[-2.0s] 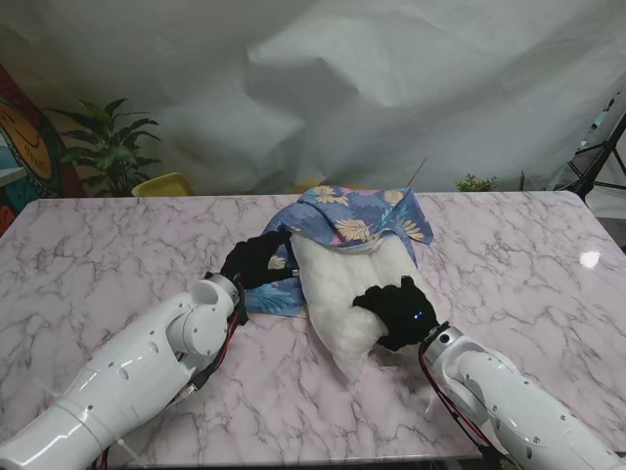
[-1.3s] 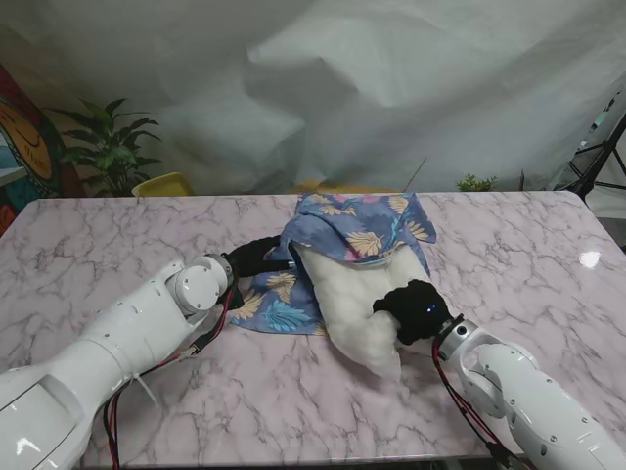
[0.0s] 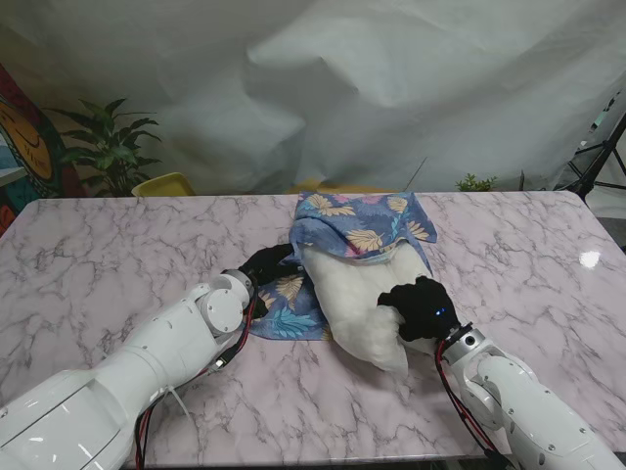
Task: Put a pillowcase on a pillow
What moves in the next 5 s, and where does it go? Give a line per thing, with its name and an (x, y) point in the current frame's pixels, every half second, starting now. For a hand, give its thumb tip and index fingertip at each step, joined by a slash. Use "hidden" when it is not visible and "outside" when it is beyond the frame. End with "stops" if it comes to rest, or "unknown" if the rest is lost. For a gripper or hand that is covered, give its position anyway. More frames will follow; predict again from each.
white pillow: (370, 289) (369, 277) (370, 266) (368, 252) (364, 238) (350, 247) (348, 239) (337, 254) (335, 263) (335, 267) (336, 268)
blue leaf-patterned pillowcase: (342, 264) (349, 270) (355, 277) (357, 276) (358, 272) (355, 282) (358, 279) (352, 281) (346, 284) (341, 287) (340, 287)
left robot hand: (300, 268)/(296, 247) (317, 280)/(310, 255) (337, 296)/(329, 269) (348, 306)/(338, 276) (356, 313)/(344, 282) (353, 322)/(343, 291) (365, 349)/(357, 314) (348, 326)/(353, 307) (331, 293)/(344, 280) (328, 286)/(344, 260) (320, 310)/(351, 283)
right robot hand: (399, 331)/(378, 302) (388, 314)/(371, 281) (385, 300)/(370, 265) (388, 286)/(377, 247) (391, 271)/(387, 229) (373, 279)/(367, 249) (379, 261)/(379, 227) (356, 289)/(351, 256) (349, 306)/(342, 268) (354, 317)/(348, 272) (375, 332)/(374, 287)

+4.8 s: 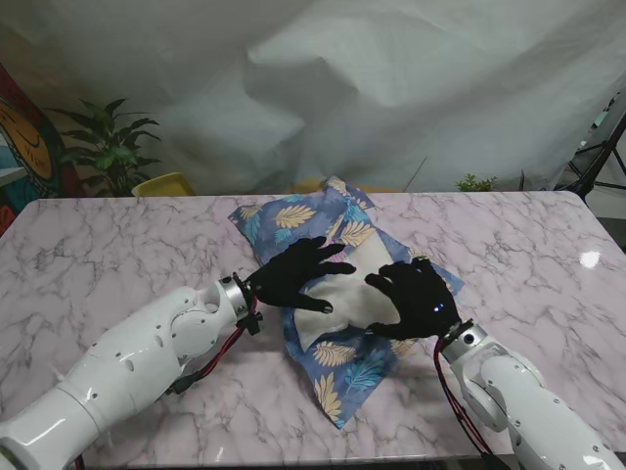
white pillow: (336, 268) (336, 268) (333, 265) (332, 265) (331, 265) (326, 264) (319, 266) (307, 270) (301, 272) (294, 272) (287, 271)
blue leaf-patterned pillowcase: (341, 287) (338, 286) (335, 282) (335, 281) (339, 281) (338, 279) (329, 280) (317, 282) (313, 283) (307, 284) (300, 285)
left robot hand: (331, 308)/(355, 269) (303, 313)/(345, 305) (289, 289)/(328, 272) (278, 295)/(315, 267) (300, 308)/(341, 281) (308, 323)/(351, 305) (314, 327)/(352, 311) (320, 329)/(344, 310) (322, 324)/(341, 301) (324, 320)/(336, 296) (325, 315)/(331, 291)
right robot hand: (369, 328)/(366, 279) (385, 339)/(388, 299) (385, 338)/(392, 298) (377, 330)/(379, 282) (391, 302)/(381, 281) (389, 290)/(380, 271) (386, 285)/(375, 267) (382, 287)/(372, 272) (378, 300)/(373, 285) (368, 318)/(367, 300) (358, 336)/(361, 315)

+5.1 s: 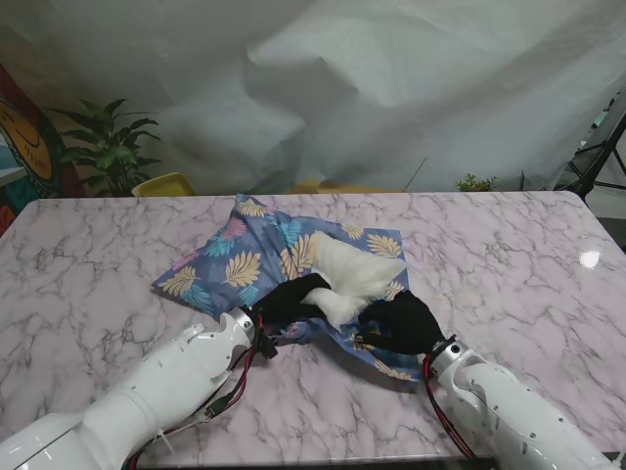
white pillow: (286, 271) (279, 272) (269, 272) (264, 273) (265, 273) (266, 273) (269, 274) (271, 276) stops
blue leaf-patterned pillowcase: (299, 285) (291, 286) (277, 287) (272, 288) (273, 288) (274, 288) (276, 288) stops
left robot hand: (326, 314)/(331, 290) (327, 309)/(328, 285) (323, 302)/(320, 277) (324, 303)/(320, 277) (328, 307)/(325, 278) (322, 297)/(320, 275) (325, 297)/(322, 278) (328, 297)/(325, 280) (327, 295)/(324, 280) (325, 299)/(322, 283) (333, 308)/(328, 289)
right robot hand: (356, 339)/(360, 317) (346, 341)/(347, 320) (334, 327)/(344, 296) (327, 327)/(343, 289) (329, 332)/(343, 294) (332, 332)/(335, 300) (330, 334)/(330, 308) (328, 335)/(325, 316) (330, 323)/(327, 302) (328, 326)/(323, 312) (329, 313)/(330, 324)

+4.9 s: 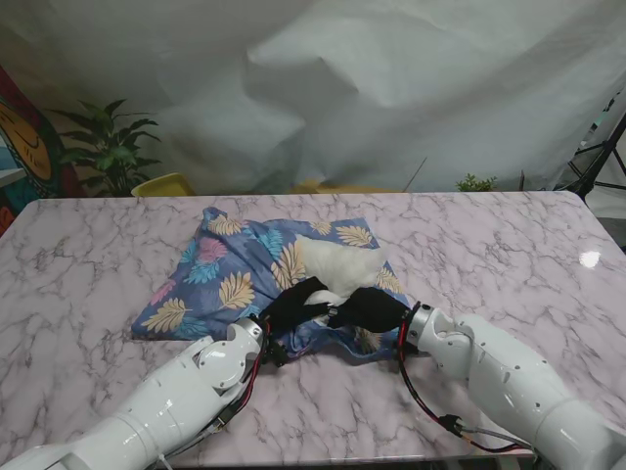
white pillow: (272, 278) (274, 279) (277, 278) (277, 278) (278, 279) (279, 279) (282, 280) stops
blue leaf-patterned pillowcase: (280, 288) (283, 291) (287, 293) (287, 293) (287, 293) (288, 294) (293, 298) stops
left robot hand: (333, 307)/(328, 288) (335, 309)/(332, 292) (336, 309)/(333, 294) (336, 306)/(333, 292) (338, 306)/(334, 292) (339, 305)/(335, 293) (339, 305)/(335, 294) (340, 305)/(336, 294) (343, 307)/(340, 296) stops
right robot hand: (330, 312)/(329, 323) (328, 317)/(335, 328) (327, 329)/(333, 324) (332, 344)/(335, 331) (337, 339)/(348, 331) (346, 347)/(353, 333) (341, 338)/(347, 331) (340, 343)/(345, 336) (346, 349)/(352, 341) (354, 352)/(360, 342) (360, 354)/(364, 340)

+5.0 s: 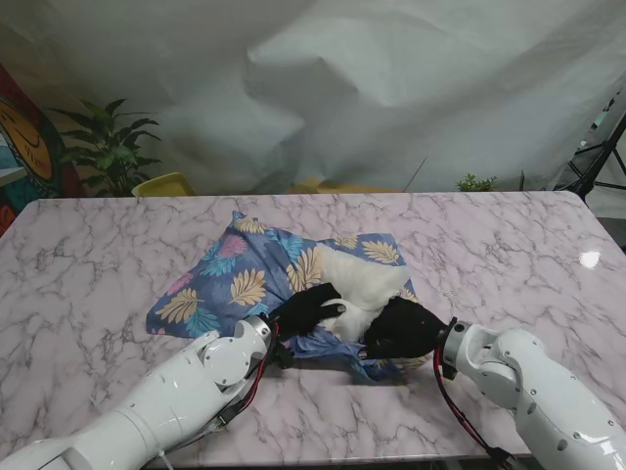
right robot hand: (360, 354)/(364, 340) (360, 349)/(372, 336) (358, 338)/(366, 328) (350, 331)/(356, 321) (350, 344)/(353, 331) (360, 352)/(365, 337) (372, 349)/(379, 333) (368, 340)/(369, 325) (353, 333)/(346, 329) (354, 331)/(351, 339) (368, 344)/(376, 343)

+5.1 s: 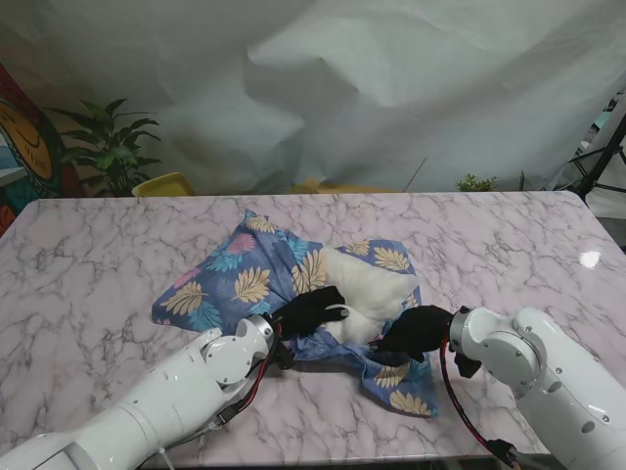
white pillow: (290, 283) (290, 283) (291, 284) (293, 285) (296, 284) (298, 285) (298, 285) (298, 284) (297, 284) (302, 281) (324, 276)
blue leaf-patterned pillowcase: (301, 302) (301, 302) (303, 301) (305, 301) (308, 303) (309, 306) (309, 306) (310, 304) (309, 304) (315, 302) (339, 302)
left robot hand: (347, 313)/(344, 302) (347, 313)/(344, 302) (349, 313)/(345, 302) (350, 313)/(346, 301) (349, 311)/(346, 300) (350, 310)/(347, 300) (350, 312)/(347, 301) (352, 312)/(349, 302) (353, 320)/(353, 308) (351, 328)/(356, 310) (352, 331)/(359, 309)
right robot hand: (371, 347)/(380, 344) (363, 351)/(370, 343) (371, 342)/(382, 332) (373, 346)/(379, 333) (366, 340)/(363, 332) (358, 335)/(361, 327) (357, 340)/(363, 330) (386, 338)/(388, 328) (359, 322)/(364, 306) (350, 318)/(356, 302) (348, 322)/(355, 305)

